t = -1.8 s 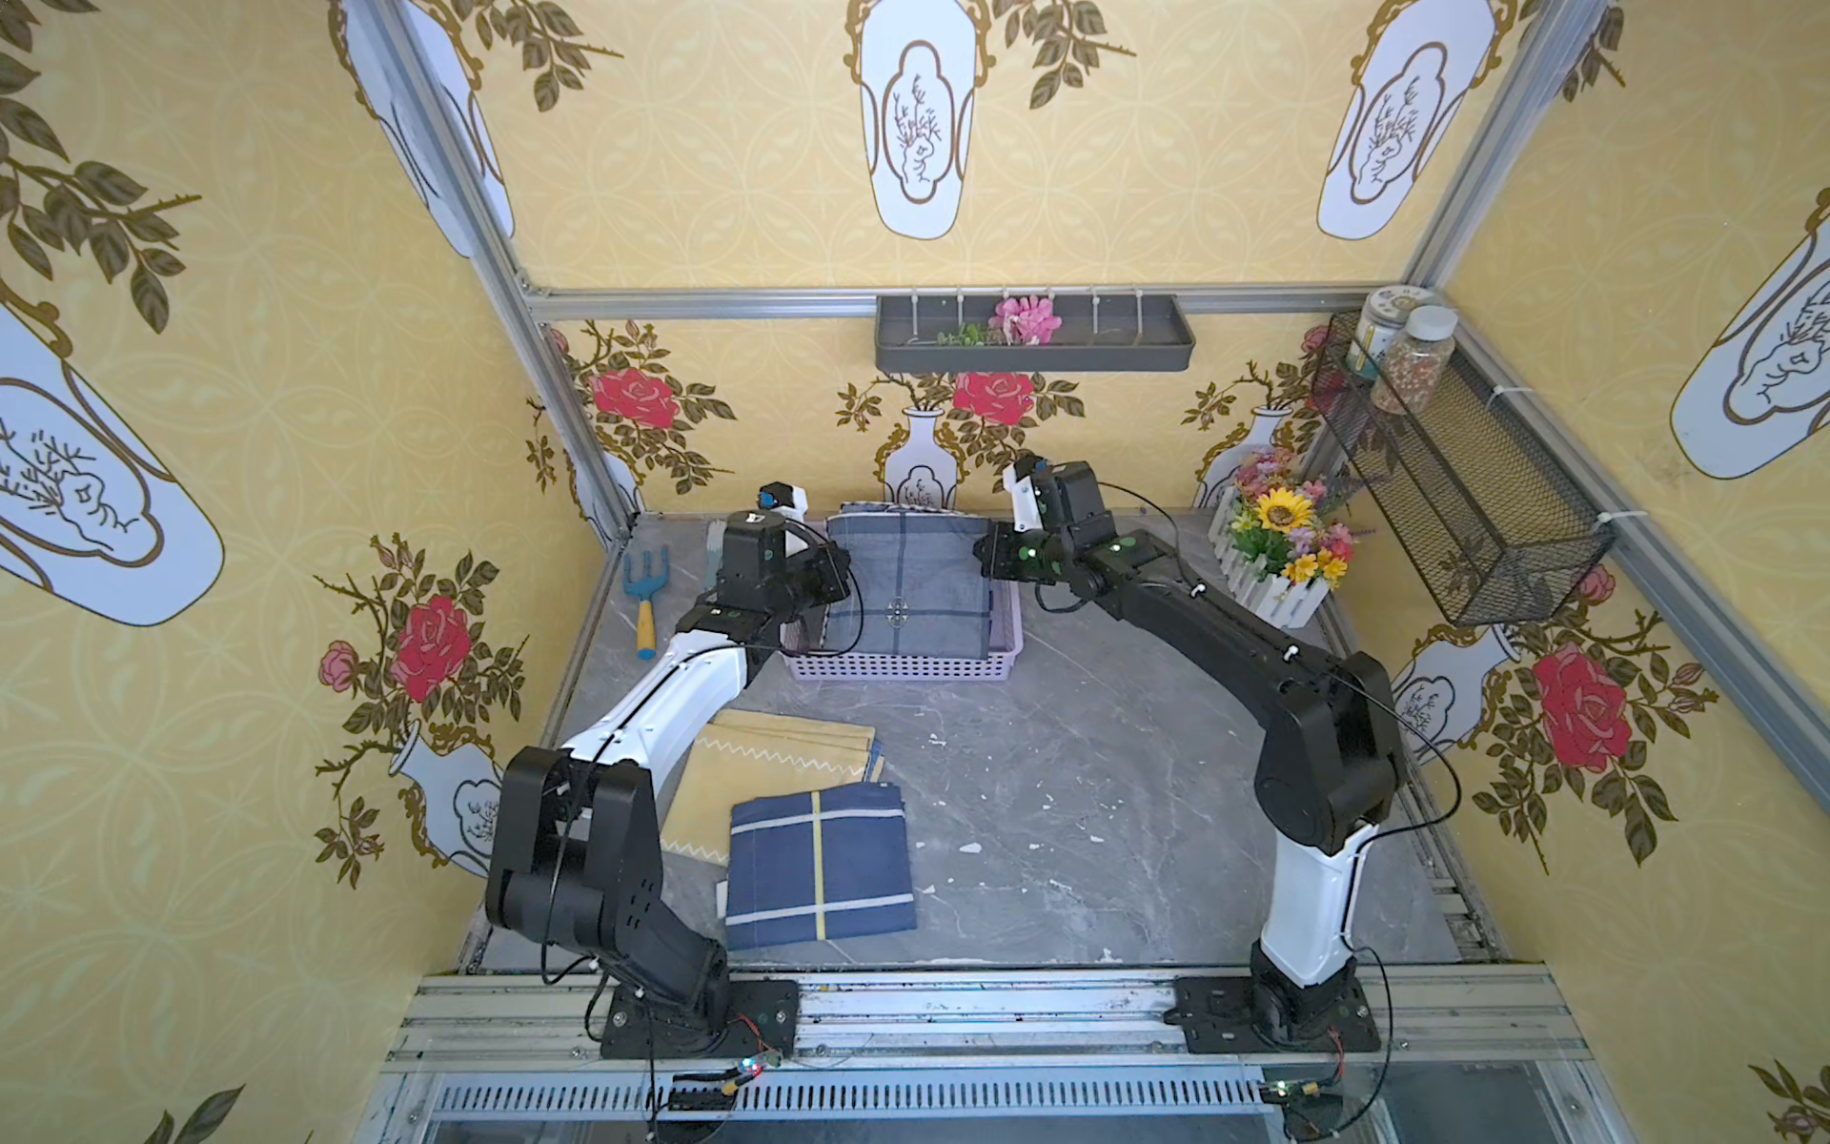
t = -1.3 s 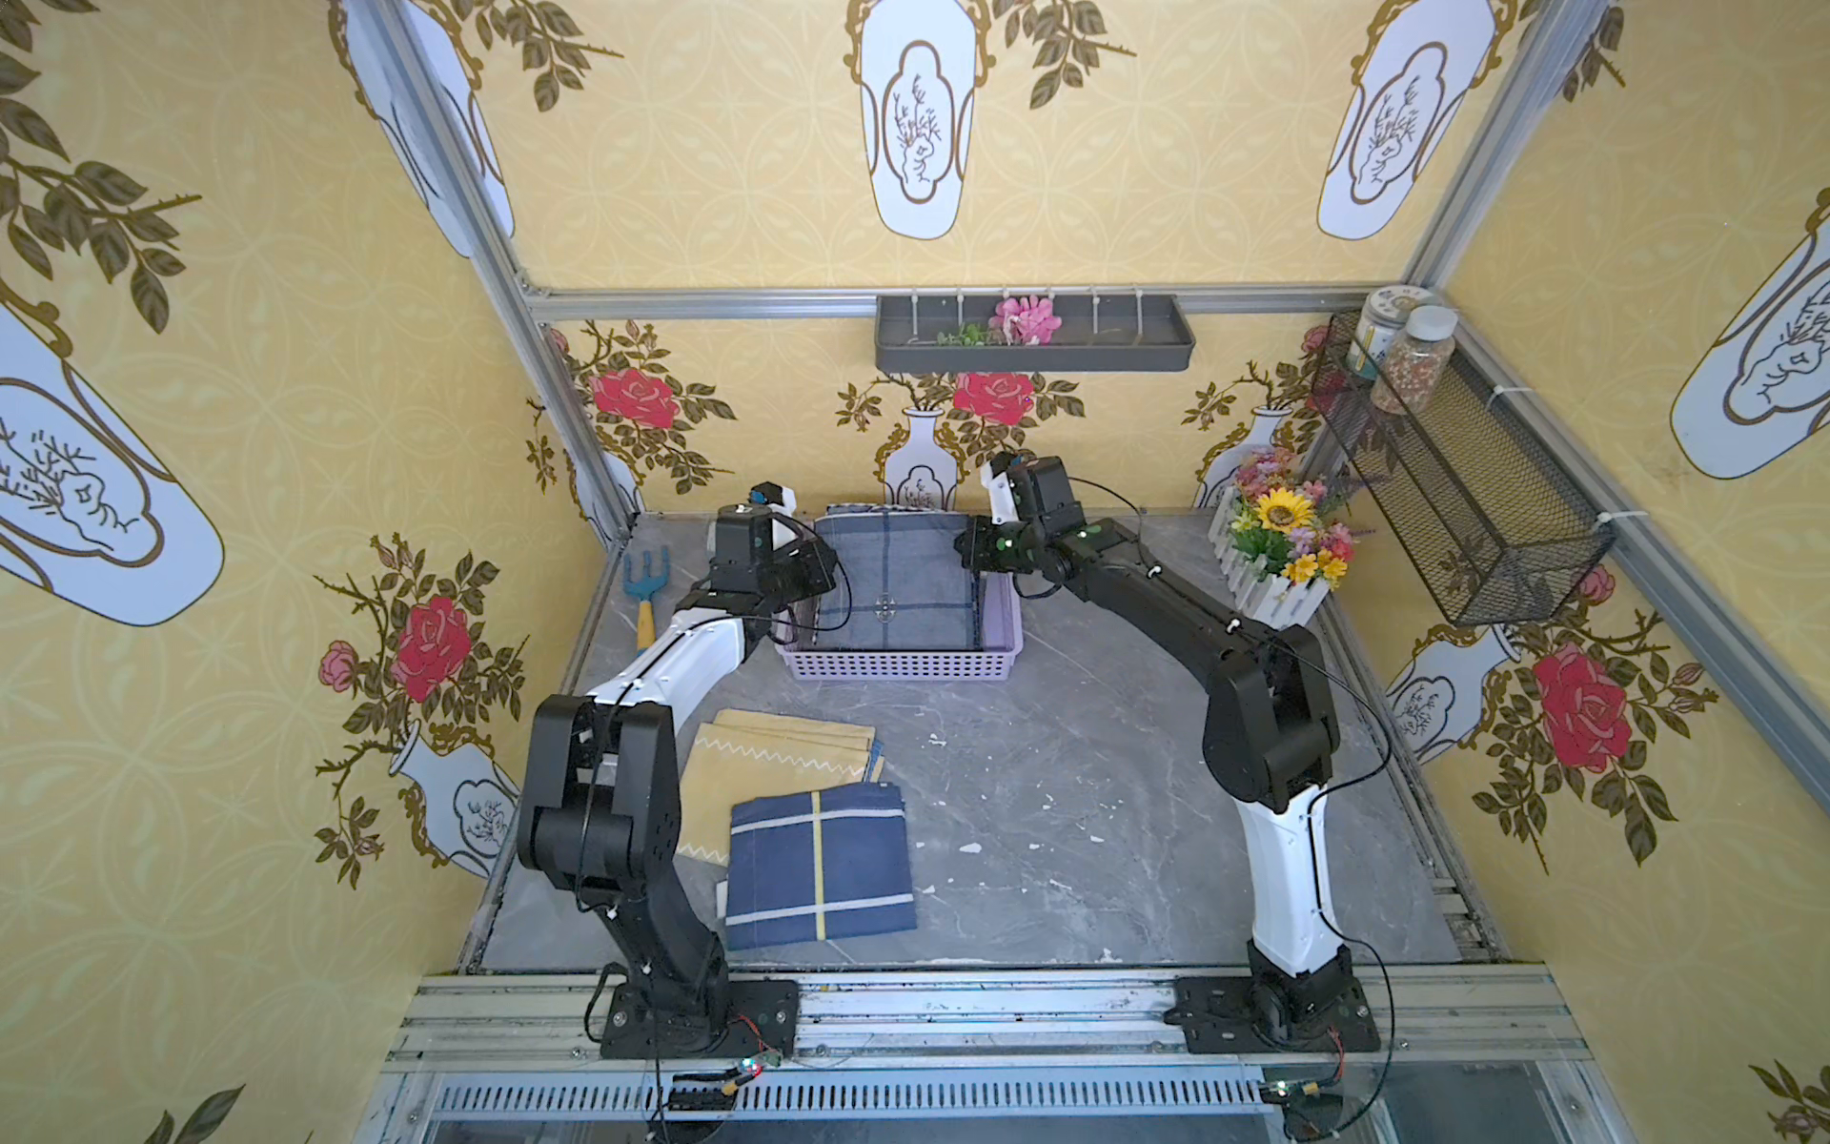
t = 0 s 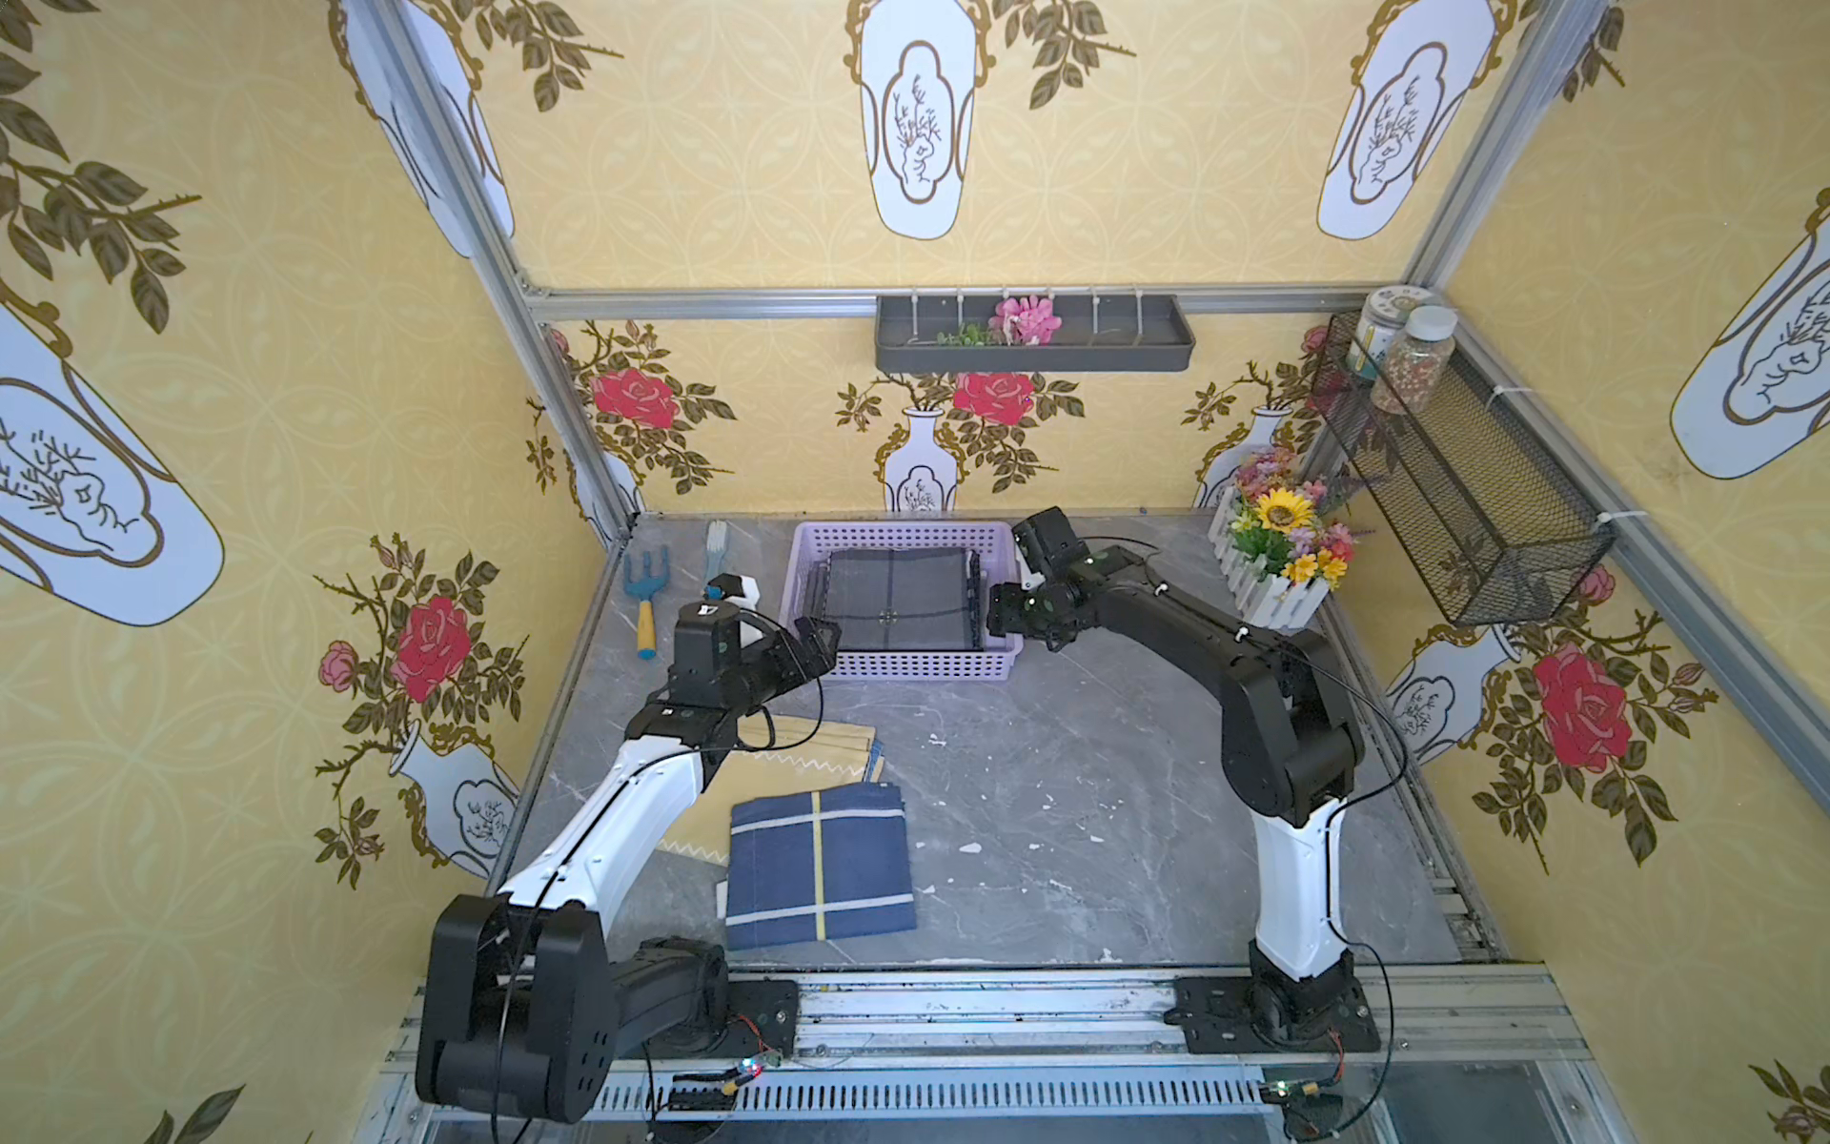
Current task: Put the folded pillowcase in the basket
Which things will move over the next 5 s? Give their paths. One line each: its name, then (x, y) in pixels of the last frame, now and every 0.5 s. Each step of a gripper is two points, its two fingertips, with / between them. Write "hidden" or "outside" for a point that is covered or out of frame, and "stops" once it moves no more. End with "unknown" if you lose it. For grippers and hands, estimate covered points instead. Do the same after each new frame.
grey checked pillowcase: (895, 601) (895, 601) (937, 619) (956, 628) stops
navy striped pillowcase: (818, 864) (818, 864) (818, 864) (818, 864) (844, 866) (892, 870) (932, 872) stops
beige zigzag pillowcase: (769, 795) (769, 795) (769, 795) (769, 795) (789, 799) (829, 806) (864, 809) stops
purple plastic basket: (904, 601) (904, 601) (945, 619) (971, 628) stops
robot's left gripper: (783, 654)/(838, 629) (818, 709)/(877, 690) (850, 761)/(912, 744) (880, 797)/(945, 783) (892, 840)/(958, 825) (966, 837)/(1031, 830) (1008, 807)/(1076, 804) (911, 821)/(979, 808) (855, 863)/(920, 838) (838, 883)/(897, 857) (838, 896)/(885, 873)
robot's right gripper: (989, 621)/(1034, 625) (1012, 646)/(1059, 651) (1082, 674)/(1131, 683) (1111, 670)/(1163, 679) (1103, 680)/(1156, 686) (1121, 699)/(1175, 706) (1113, 756)/(1168, 759) (1017, 832)/(1068, 822) (982, 843)/(1023, 836) (980, 841)/(1013, 837) (979, 839)/(1002, 836)

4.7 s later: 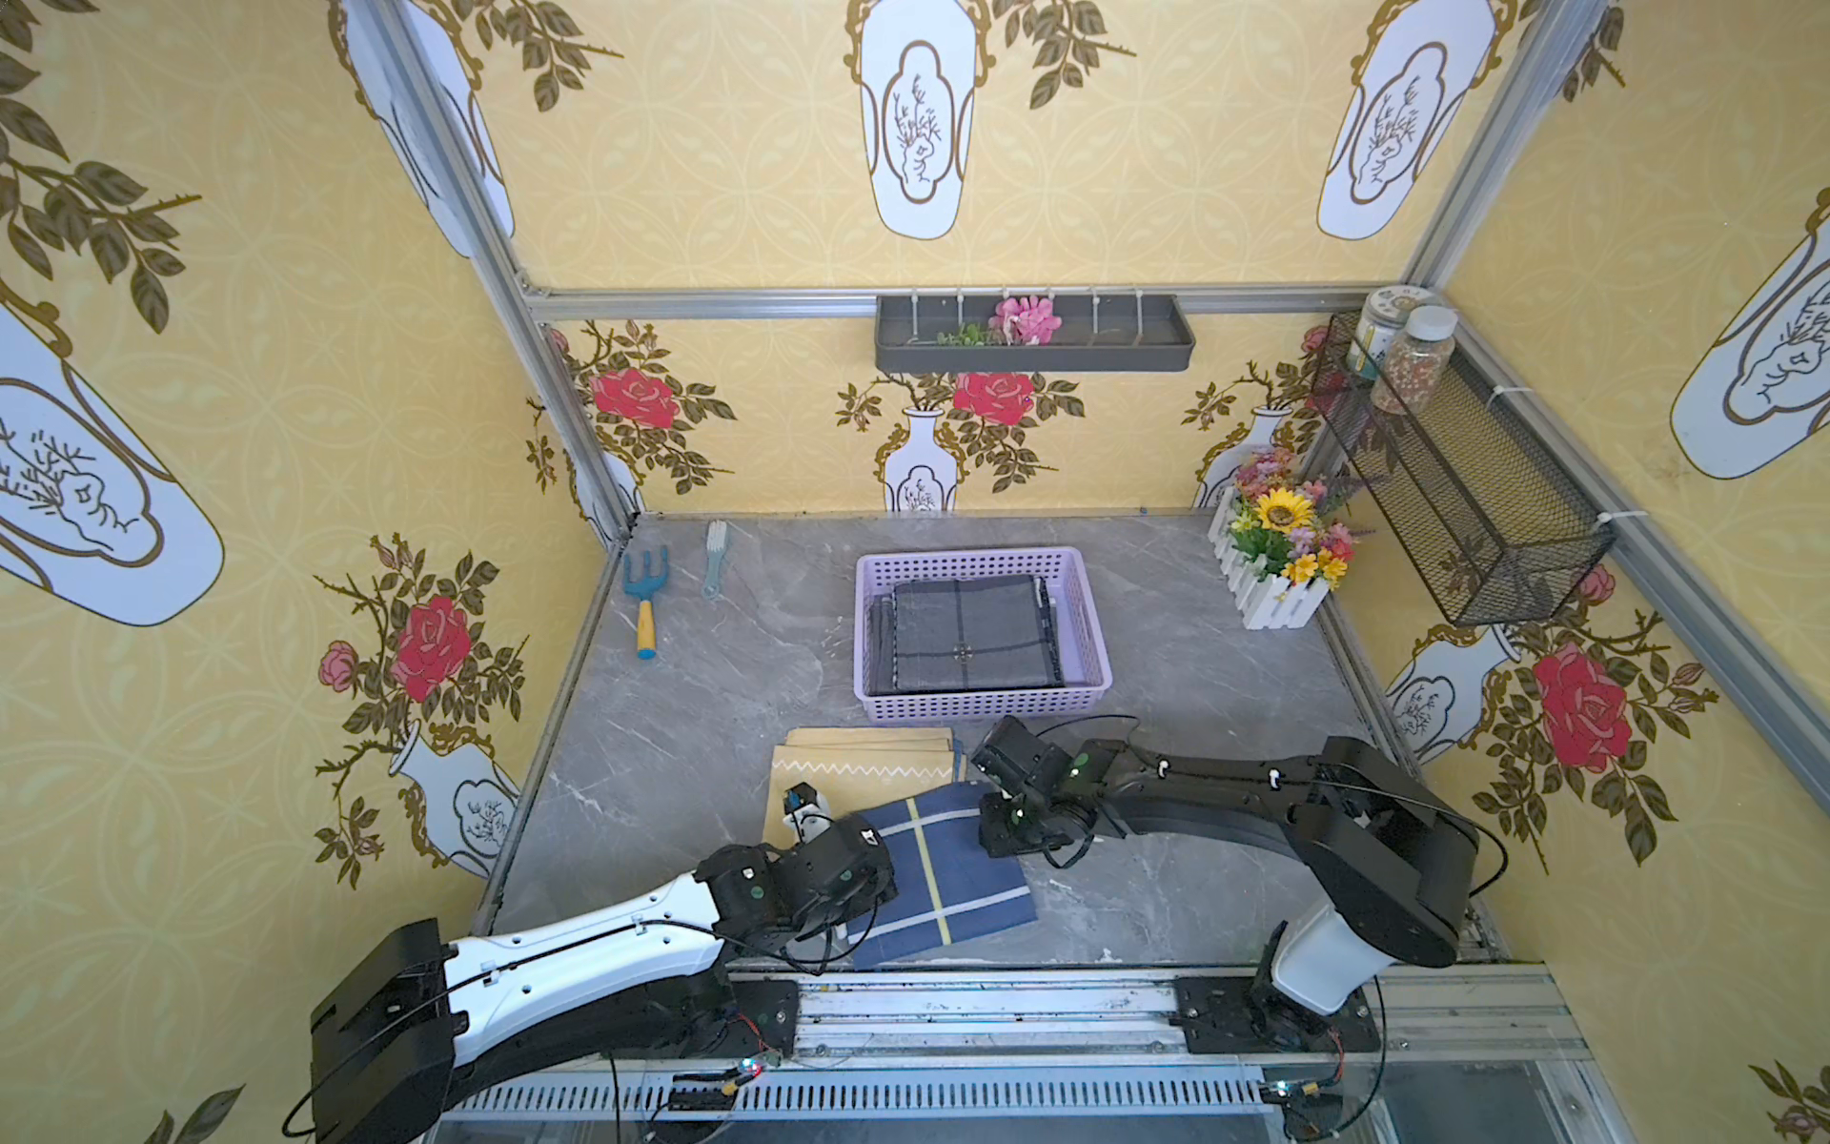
navy striped pillowcase: (932, 872) (934, 872) (935, 869) (939, 843) (947, 793) (961, 708) (972, 634) stops
robot's left gripper: (835, 893)/(890, 868) (851, 892)/(886, 875) (870, 884)/(872, 883) (873, 867)/(877, 865) (878, 808)/(883, 806) (894, 706)/(898, 705) (907, 627)/(911, 627) (902, 602)/(906, 601) (915, 615)/(918, 613) (884, 608)/(937, 589) (841, 620)/(900, 601)
robot's right gripper: (980, 841)/(1010, 837) (982, 839)/(1000, 837) (993, 842)/(996, 841) (1004, 828)/(1007, 828) (1014, 768)/(1017, 768) (1038, 691)/(1041, 691) (1044, 619)/(1047, 619) (1030, 594)/(1033, 595) (1035, 603)/(1037, 603) (1023, 589)/(1063, 601) (1002, 637)/(1048, 640)

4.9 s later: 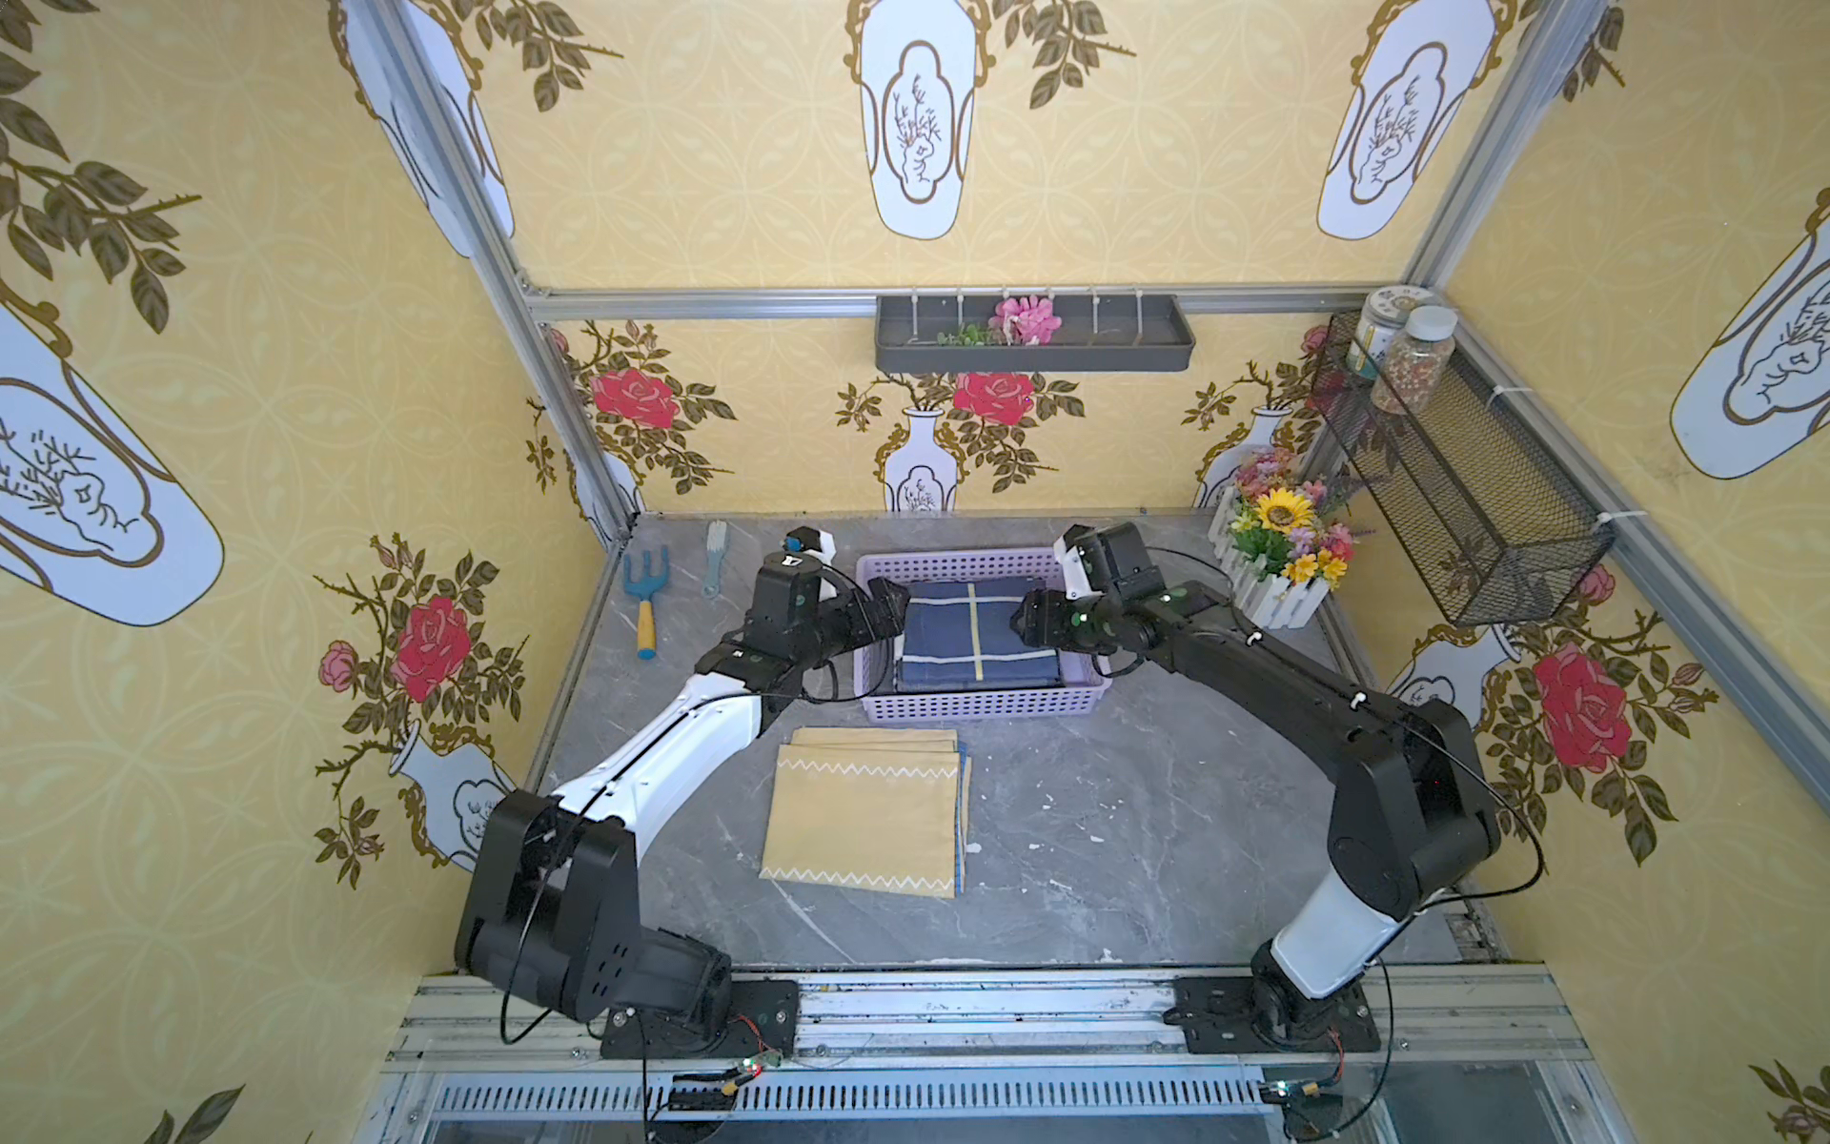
beige zigzag pillowcase: (864, 809) (864, 809) (864, 809) (864, 809) (865, 811) (896, 815) (942, 821) (958, 824) stops
robot's left gripper: (849, 612)/(907, 593) (791, 680)/(854, 657) (778, 706)/(841, 680) (779, 708)/(840, 681) (777, 710)/(839, 682) (783, 713)/(844, 685) (821, 760)/(875, 737) (845, 805)/(892, 786) (859, 810)/(892, 798) (872, 811)/(893, 804) (880, 803)/(884, 801)
robot's right gripper: (1011, 623)/(1056, 628) (949, 743)/(999, 736) (939, 790)/(986, 788) (935, 799)/(974, 799) (941, 797)/(956, 797) (965, 799)/(972, 799) (1023, 806)/(1029, 805) (1031, 809)/(1037, 809) stops

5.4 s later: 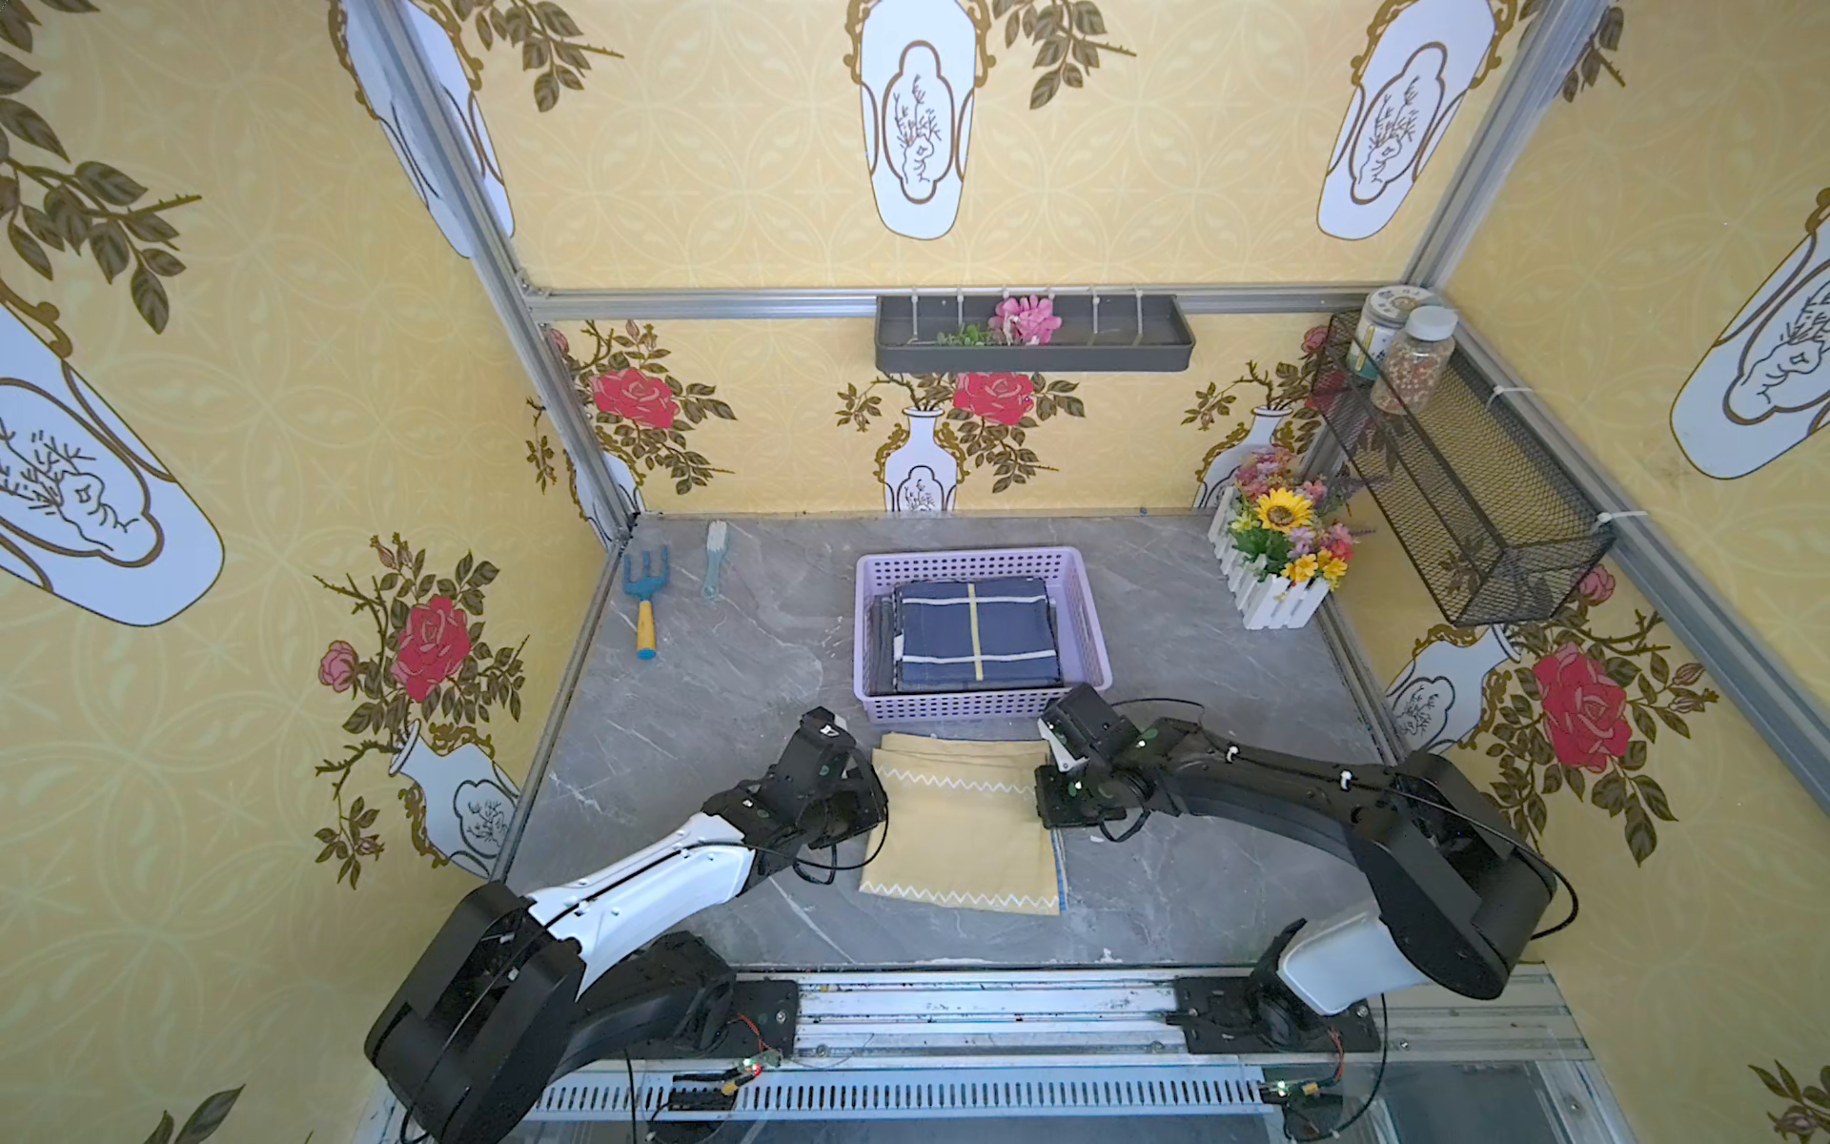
beige zigzag pillowcase: (961, 821) (968, 801) (977, 741) (982, 666) (974, 608) (968, 604) (972, 615) (972, 632) stops
robot's left gripper: (880, 799)/(884, 797) (885, 777)/(889, 776) (888, 732)/(892, 730) (895, 640)/(899, 638) (886, 591)/(889, 590) (890, 592)/(894, 591) (895, 603)/(898, 603) (864, 598)/(920, 580) (831, 589)/(892, 574) (775, 621)/(845, 616) (715, 661)/(792, 653)
robot's right gripper: (1041, 811)/(1047, 810) (1049, 792)/(1055, 792) (1061, 742)/(1068, 741) (1068, 646)/(1075, 646) (1050, 591)/(1056, 591) (1046, 589)/(1051, 589) (1045, 599)/(1051, 600) (1033, 588)/(1067, 592) (1058, 589)/(1117, 591) (1119, 630)/(1189, 621) (1186, 661)/(1263, 673)

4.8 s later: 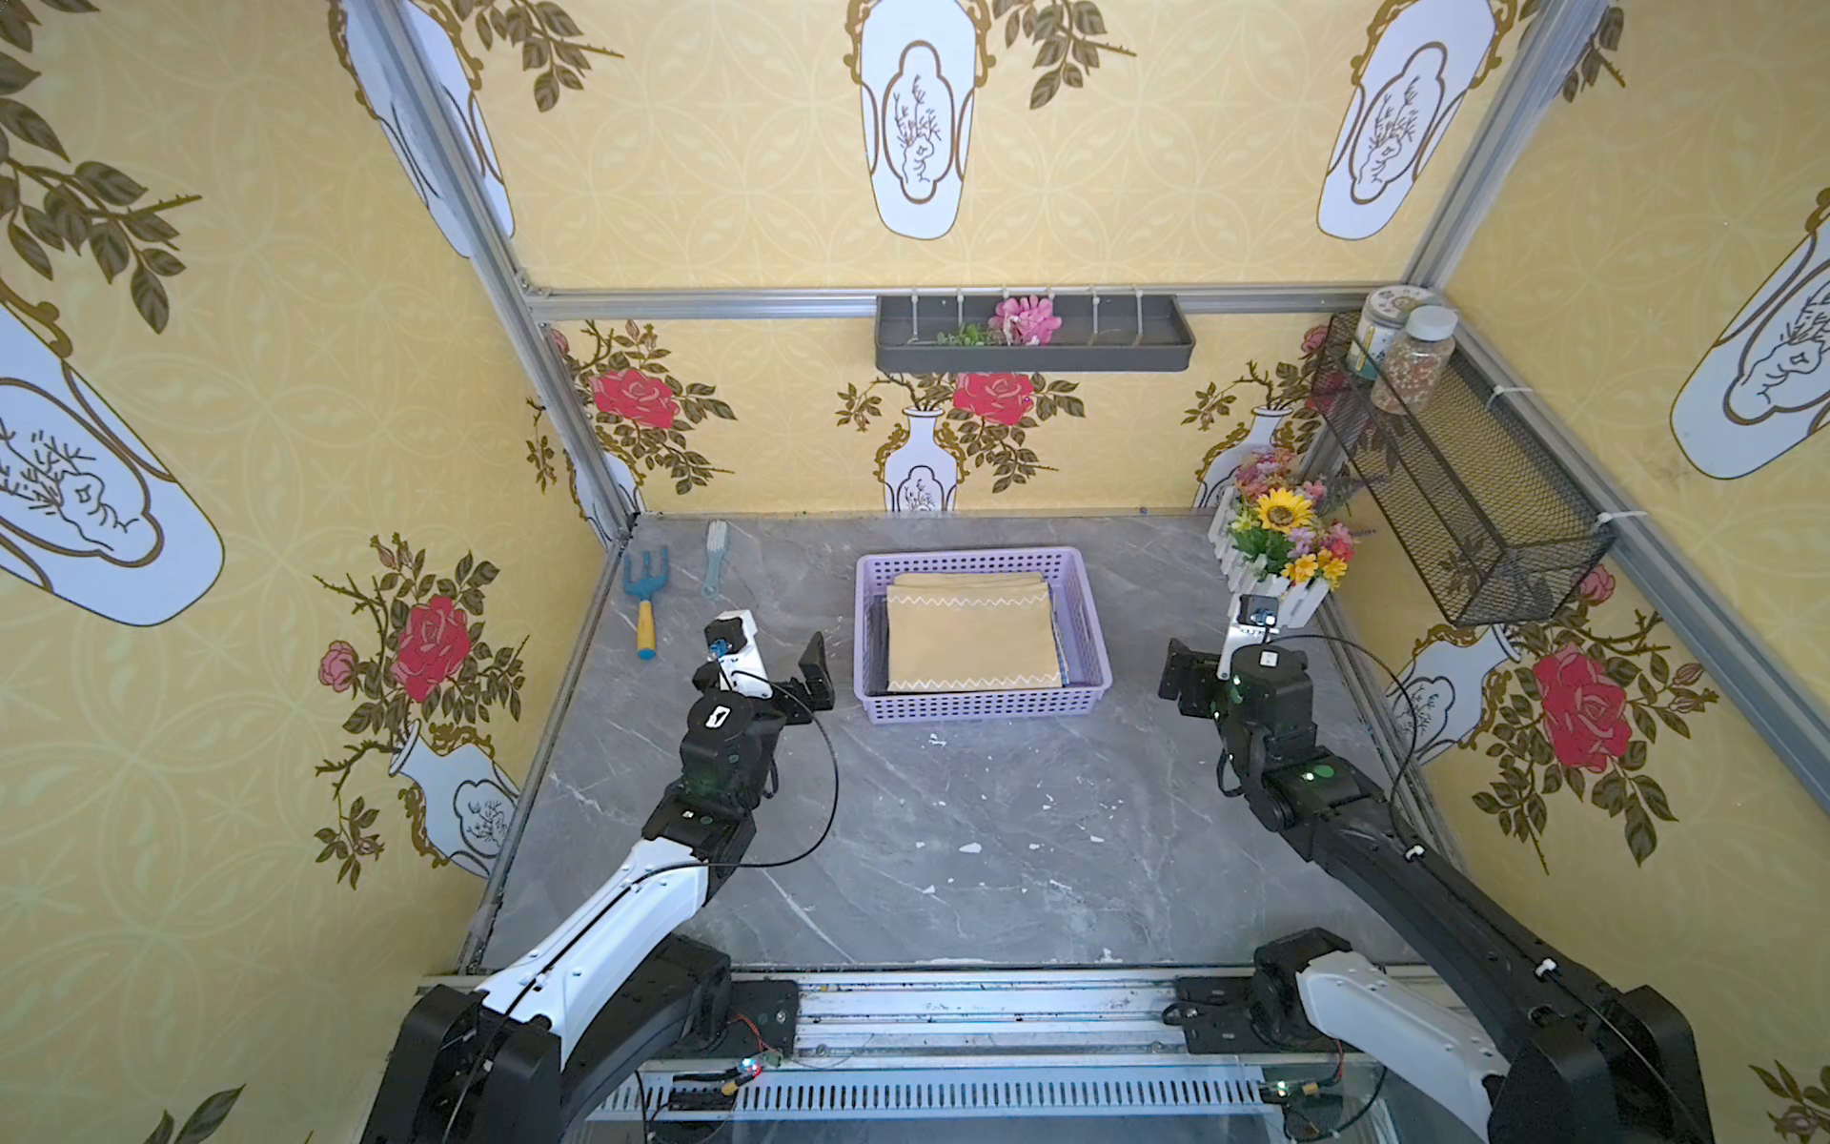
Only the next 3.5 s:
robot's left gripper: (743, 642)/(818, 636) (686, 670)/(762, 656) (671, 697)/(743, 681) stops
robot's right gripper: (1173, 643)/(1250, 653) (1198, 668)/(1273, 683) (1184, 674)/(1255, 685) (1182, 677)/(1253, 688) (1183, 689)/(1254, 697) stops

